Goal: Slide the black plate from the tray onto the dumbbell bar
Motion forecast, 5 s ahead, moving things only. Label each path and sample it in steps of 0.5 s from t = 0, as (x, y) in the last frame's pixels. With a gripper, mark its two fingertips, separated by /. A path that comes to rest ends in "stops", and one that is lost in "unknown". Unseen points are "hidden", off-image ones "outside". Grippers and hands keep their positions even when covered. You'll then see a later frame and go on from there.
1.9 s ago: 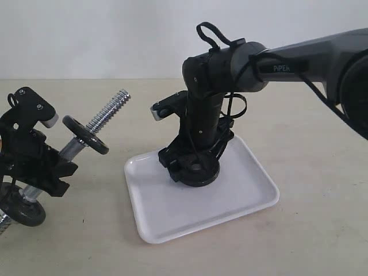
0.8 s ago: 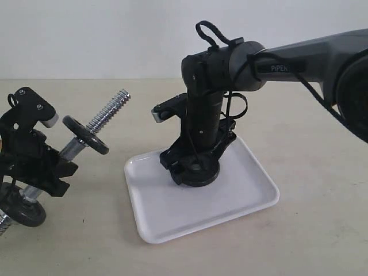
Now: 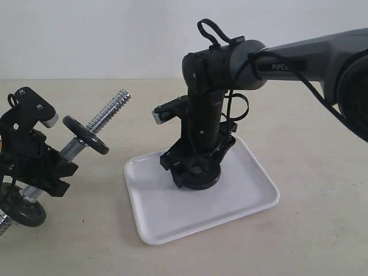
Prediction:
black weight plate: (198, 173) (198, 176) (191, 162) (194, 114) (181, 89) (166, 87) (163, 89) (160, 90) (157, 90) (167, 61) (155, 69)
chrome dumbbell with black plates: (55, 168) (55, 168) (55, 168) (60, 170) (68, 171) (76, 167) (77, 166) (77, 166) (79, 164) (79, 164) (75, 162)
robot's left gripper: (65, 159)/(74, 167) (65, 159)/(74, 167) (65, 159)/(74, 167) (68, 160)/(77, 168) (83, 162)/(89, 172) (92, 156)/(98, 166) (93, 156)/(98, 166) (92, 156)/(98, 166) (95, 154)/(100, 165) (95, 154)/(100, 165) (92, 152)/(98, 162)
robot's right gripper: (181, 186)/(215, 167) (180, 187)/(215, 168) (171, 171)/(208, 153) (174, 120)/(214, 114) (158, 76)/(192, 88) (149, 78)/(181, 93) (143, 73)/(174, 92) (141, 78)/(172, 97) (138, 81)/(169, 100) (151, 47)/(182, 70) (150, 52)/(183, 75)

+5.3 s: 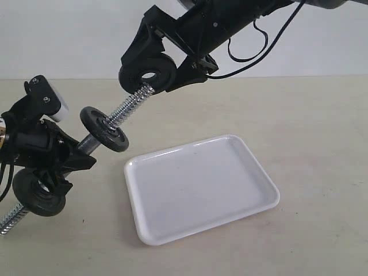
black weight plate: (148, 74) (149, 76) (149, 79) (144, 82) (147, 79) (138, 106) (152, 88) (154, 85) (151, 83) (148, 80) (144, 77)
chrome dumbbell with black plates: (72, 160) (72, 160) (71, 159) (70, 159) (70, 157) (68, 157) (71, 159) (76, 162) (78, 158) (80, 153) (82, 148)
robot's left gripper: (87, 149)/(93, 160) (87, 149)/(93, 160) (84, 148)/(91, 158) (84, 147)/(90, 158) (83, 146)/(89, 156) (82, 146)/(89, 156) (86, 148)/(92, 158) (90, 150)/(96, 160) (94, 151)/(99, 162) (93, 149)/(99, 159) (94, 137)/(100, 147)
robot's right gripper: (130, 60)/(165, 82) (134, 64)/(170, 86) (123, 70)/(161, 89) (122, 70)/(162, 90) (123, 67)/(165, 85) (116, 93)/(159, 108) (135, 72)/(174, 88) (134, 71)/(172, 86) (133, 71)/(171, 87) (130, 68)/(168, 85) (122, 60)/(161, 80)

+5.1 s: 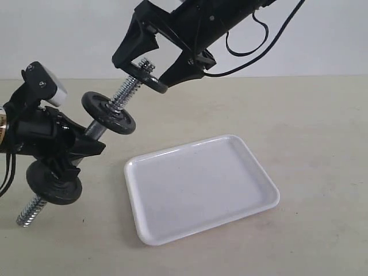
black weight plate: (143, 76) (141, 76) (140, 75) (115, 108) (107, 109) (98, 108) (93, 114) (93, 128) (91, 140) (81, 142) (79, 143)
chrome dumbbell with black plates: (82, 147) (83, 145) (83, 143) (81, 148) (73, 147) (65, 146) (58, 150) (54, 160) (52, 169) (49, 174) (57, 179)
robot's left gripper: (95, 134)/(101, 143) (96, 130)/(103, 139) (96, 129)/(103, 139) (94, 133)/(100, 143) (86, 132)/(93, 141) (75, 130)/(83, 139) (73, 146)/(81, 155) (61, 148)/(70, 157) (62, 162)/(71, 169) (55, 171)/(66, 174) (62, 177)/(75, 176)
robot's right gripper: (120, 59)/(159, 80) (117, 57)/(155, 79) (117, 57)/(155, 77) (110, 44)/(155, 69) (138, 38)/(185, 46) (162, 46)/(184, 47) (178, 50)/(178, 50) (184, 51)/(184, 51) (184, 53)/(185, 53) stops

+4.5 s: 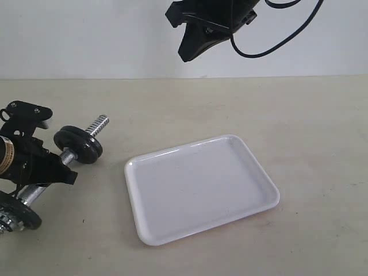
black weight plate: (81, 142) (79, 143) (64, 154) (60, 160) (72, 162) (75, 163) (77, 163) (81, 163) (125, 156) (152, 155) (154, 155)
chrome dumbbell with black plates: (49, 174) (57, 179) (52, 192) (55, 201) (69, 203) (74, 205) (75, 204) (76, 205) (118, 196) (152, 195) (156, 195)
white rectangular tray: (201, 187) (201, 187) (201, 187) (201, 187) (201, 187) (201, 187) (201, 187) (201, 187) (216, 185) (243, 184) (246, 184)
robot's left gripper: (55, 171)/(66, 174) (62, 177)/(75, 176) (50, 199)/(63, 194) (52, 197)/(64, 189) (76, 199)/(88, 191) (74, 202)/(86, 194) (76, 201)/(89, 193) (77, 201)/(89, 194) (93, 174)/(115, 159) (95, 172)/(116, 156) (104, 143)/(124, 128)

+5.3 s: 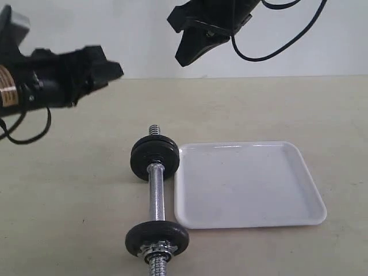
black weight plate: (155, 155) (152, 156) (144, 157) (131, 157) (114, 158) (94, 159) (81, 160) (72, 161) (66, 162) (59, 162) (59, 162)
chrome dumbbell with black plates: (156, 195) (153, 195) (144, 196) (129, 197) (109, 198) (86, 200) (71, 202) (60, 202) (53, 203) (47, 204) (47, 203)
robot's left gripper: (104, 73)/(119, 63) outside outside outside outside outside outside outside outside outside outside
robot's right gripper: (182, 59)/(182, 59) (189, 23)/(189, 23) outside outside outside outside outside outside (354, 153)/(354, 153) (357, 183)/(357, 183) (354, 187)/(354, 187)

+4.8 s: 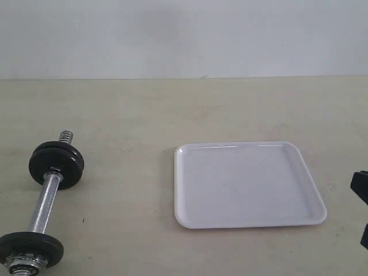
robot's right gripper: (357, 183)/(357, 183) (348, 196)/(348, 196) (348, 196)/(348, 196) (348, 196)/(348, 196) (352, 191)/(353, 191) (357, 187)/(357, 187) (356, 187)/(357, 187) outside outside outside outside

